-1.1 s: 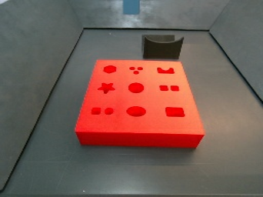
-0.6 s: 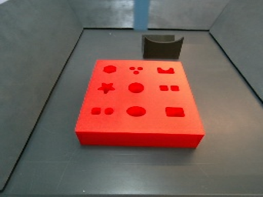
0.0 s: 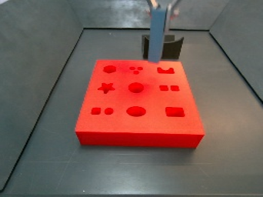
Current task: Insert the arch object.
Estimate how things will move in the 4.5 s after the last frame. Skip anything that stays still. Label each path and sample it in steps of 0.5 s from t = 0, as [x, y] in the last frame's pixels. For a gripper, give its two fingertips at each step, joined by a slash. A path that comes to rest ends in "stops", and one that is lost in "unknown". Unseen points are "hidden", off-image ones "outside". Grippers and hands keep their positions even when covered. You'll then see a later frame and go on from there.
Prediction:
blue arch peg: [157, 35] [167, 54] [171, 57] [173, 55] [173, 53] [173, 51] [171, 49] [166, 49] [168, 50] [169, 52]
gripper: [169, 30]/[150, 28] [177, 51]/[161, 46] [179, 58]/[167, 51] [179, 56]/[172, 48] [177, 54]/[175, 46] [175, 53]/[173, 45] [173, 51]/[171, 43] [167, 51]/[165, 43] [170, 52]/[168, 44] [171, 53]/[169, 45]

